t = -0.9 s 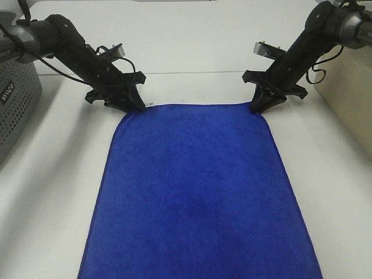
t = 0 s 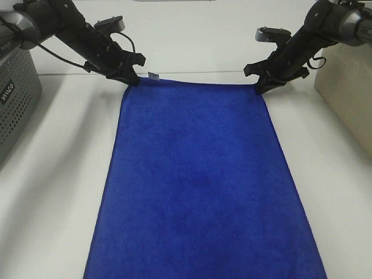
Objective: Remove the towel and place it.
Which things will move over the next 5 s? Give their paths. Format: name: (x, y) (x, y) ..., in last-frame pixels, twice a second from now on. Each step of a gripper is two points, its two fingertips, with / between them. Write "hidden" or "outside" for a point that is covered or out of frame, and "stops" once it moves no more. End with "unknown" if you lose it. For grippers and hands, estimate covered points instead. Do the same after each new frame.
blue towel: (200, 193) (200, 188) (200, 182) (200, 178) (200, 178) (200, 183) stops
left gripper: (139, 83)/(136, 85) (143, 68)/(141, 71) (148, 54)/(145, 57) (151, 46)/(148, 50) (151, 51)/(149, 55) (148, 56)/(142, 63) (144, 49)/(140, 62) outside outside outside outside
right gripper: (256, 90)/(259, 94) (251, 73)/(254, 77) (247, 56)/(249, 60) (243, 46)/(245, 50) (242, 49)/(244, 53) (241, 55)/(246, 64) (245, 50)/(247, 66) outside outside outside outside

